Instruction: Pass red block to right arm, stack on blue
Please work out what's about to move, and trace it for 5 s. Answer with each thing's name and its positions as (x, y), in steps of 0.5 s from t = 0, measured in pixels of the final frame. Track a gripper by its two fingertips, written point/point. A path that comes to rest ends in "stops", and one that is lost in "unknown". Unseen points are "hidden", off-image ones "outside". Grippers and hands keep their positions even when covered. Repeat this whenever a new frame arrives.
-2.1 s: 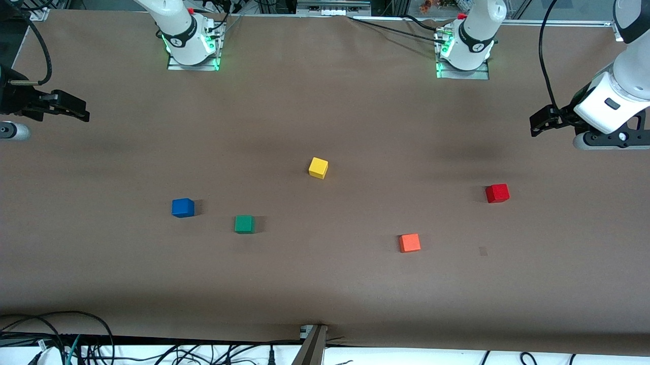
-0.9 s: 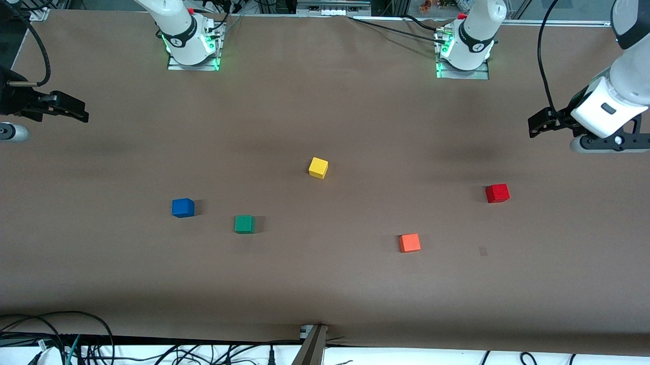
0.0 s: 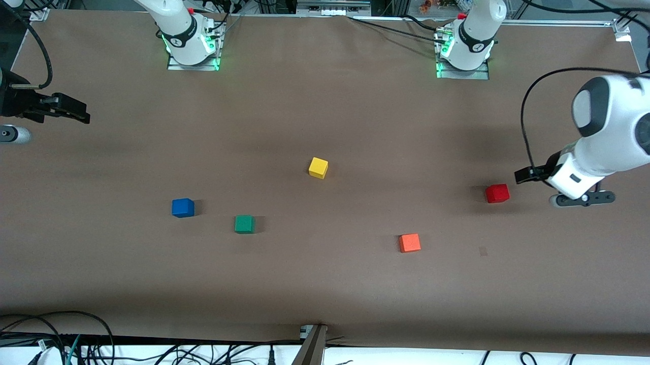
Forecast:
red block: (497, 193) (497, 193) (497, 193) (497, 193) (495, 195) (493, 198) (492, 201) (440, 192) (388, 184) (336, 175) (321, 174)
robot's left gripper: (518, 180)/(550, 177) (496, 194)/(525, 192) (483, 195)/(509, 193) (483, 193)/(507, 193) (488, 196)/(504, 196) (502, 198)/(519, 201) (482, 194)/(497, 203) (434, 185)/(443, 200) (377, 165)/(381, 184) (328, 164)/(331, 184) (295, 160)/(299, 180)
robot's right gripper: (45, 119)/(86, 120) (49, 121)/(90, 121) (52, 123)/(93, 124) (55, 126)/(95, 126) (58, 127)/(98, 128) (63, 132)/(101, 133) (135, 146)/(159, 143) (187, 157)/(199, 154) (237, 175)/(243, 171) (273, 179)/(276, 178) (290, 174)/(293, 175)

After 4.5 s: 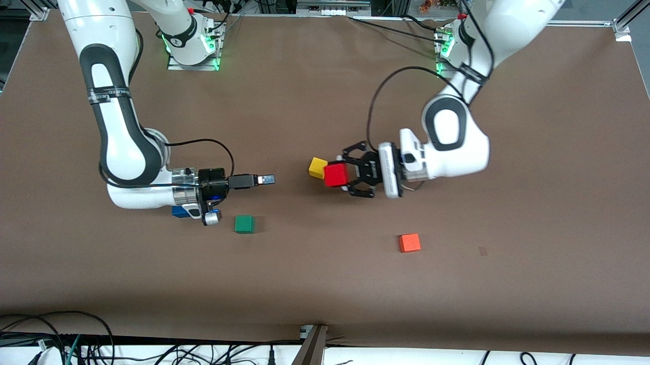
red block: (336, 175) (321, 174) (306, 172) (292, 173) (278, 177) (250, 184) (179, 197) (154, 205) (164, 205) (172, 206) (175, 204)
robot's left gripper: (328, 164)/(331, 184) (295, 160)/(299, 180) (290, 162)/(294, 181) (291, 163)/(295, 182) (290, 154)/(296, 186) (299, 151)/(305, 187) (347, 154)/(347, 189) (406, 139)/(402, 170) (439, 130)/(445, 157) (475, 135)/(498, 152) (498, 129)/(535, 133)
robot's right gripper: (273, 179)/(276, 178) (290, 174)/(293, 175) (293, 168)/(295, 169) (296, 169)/(297, 169) (295, 169)/(296, 169) (245, 183)/(251, 181) (166, 198)/(181, 194) (142, 206)/(159, 201) (154, 208)/(171, 204) (161, 206)/(179, 203) (164, 204)/(181, 201)

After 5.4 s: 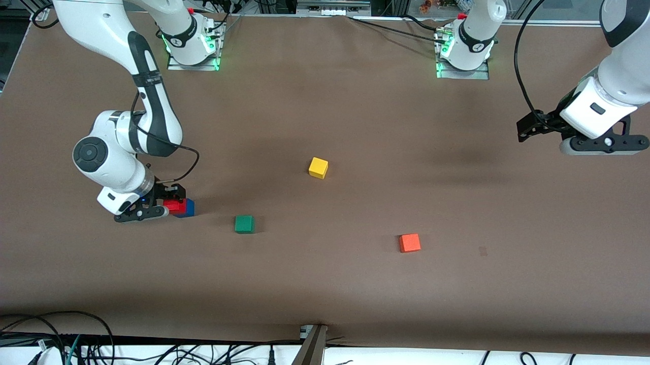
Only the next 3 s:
robot's right gripper: (156, 204)/(180, 201) (146, 204)/(176, 199) (126, 194)/(158, 189) (113, 179)/(147, 179) (81, 135)/(118, 133) (51, 94)/(91, 94) (52, 96)/(95, 95)

